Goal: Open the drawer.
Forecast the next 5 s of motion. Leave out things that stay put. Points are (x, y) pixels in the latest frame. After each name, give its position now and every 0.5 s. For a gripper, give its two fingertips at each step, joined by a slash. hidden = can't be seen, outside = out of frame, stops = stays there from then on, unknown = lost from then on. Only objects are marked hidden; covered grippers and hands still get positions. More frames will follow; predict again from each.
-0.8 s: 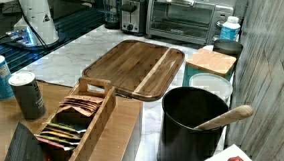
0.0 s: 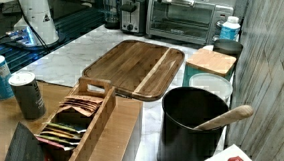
black robot gripper: outside outside (115, 27)/(129, 21) (97, 40)/(113, 32) (79, 53)/(97, 44) (72, 65)/(90, 54) (70, 76)/(88, 63) (70, 86)/(87, 72) (75, 86)/(91, 74) (79, 87)/(95, 77) (78, 89)/(96, 79)

